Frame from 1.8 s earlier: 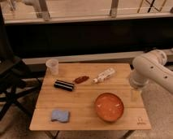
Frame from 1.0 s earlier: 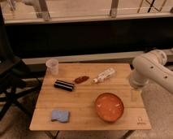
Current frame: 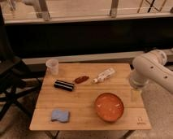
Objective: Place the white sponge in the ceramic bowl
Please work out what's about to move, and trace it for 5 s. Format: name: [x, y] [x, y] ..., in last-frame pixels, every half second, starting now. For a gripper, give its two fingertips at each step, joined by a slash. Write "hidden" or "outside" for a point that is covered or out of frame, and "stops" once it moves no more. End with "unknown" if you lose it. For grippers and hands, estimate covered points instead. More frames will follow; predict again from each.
robot's right gripper: [134, 101]/[129, 81] [134, 101]/[129, 81] [122, 101]/[116, 81] [116, 102]/[108, 82] [109, 102]/[100, 83] [101, 103]/[91, 85] [95, 105]/[83, 88] [86, 107]/[73, 92] [83, 109]/[68, 95] [79, 111]/[64, 99] [75, 113]/[59, 103]

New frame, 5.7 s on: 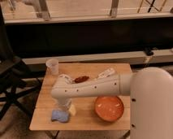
blue sponge: [60, 116] [60, 116] [60, 116] [60, 116] [60, 116] [60, 116] [59, 115] [58, 115] [58, 114] [57, 113] [56, 113]
robot's right gripper: [73, 115]/[57, 107] [72, 116]/[56, 108] [72, 117]/[56, 109] stops

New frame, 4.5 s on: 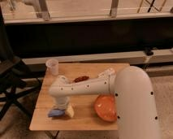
blue sponge: [57, 113] [56, 113] [56, 112] [56, 112] [56, 112] [56, 111] [56, 111] [55, 111] [54, 110] [54, 111] [54, 112]
robot's right gripper: [71, 117]/[55, 110] [71, 117]/[55, 110] [71, 116]/[55, 110] [71, 116]/[55, 110] [71, 116]/[55, 110] [71, 116]/[55, 110] [71, 116]/[55, 110] [70, 116]/[55, 111] [65, 115]/[60, 113] [63, 113]/[62, 113] [63, 114]/[62, 113]

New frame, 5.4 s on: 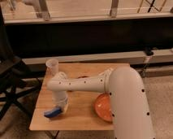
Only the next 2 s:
blue sponge: [53, 112] [54, 109] [60, 104] [67, 99] [72, 95]
robot's right gripper: [63, 113]/[62, 113] [64, 109]/[63, 109] [69, 102]/[68, 102] [75, 99]/[74, 98] [82, 96]/[81, 96]

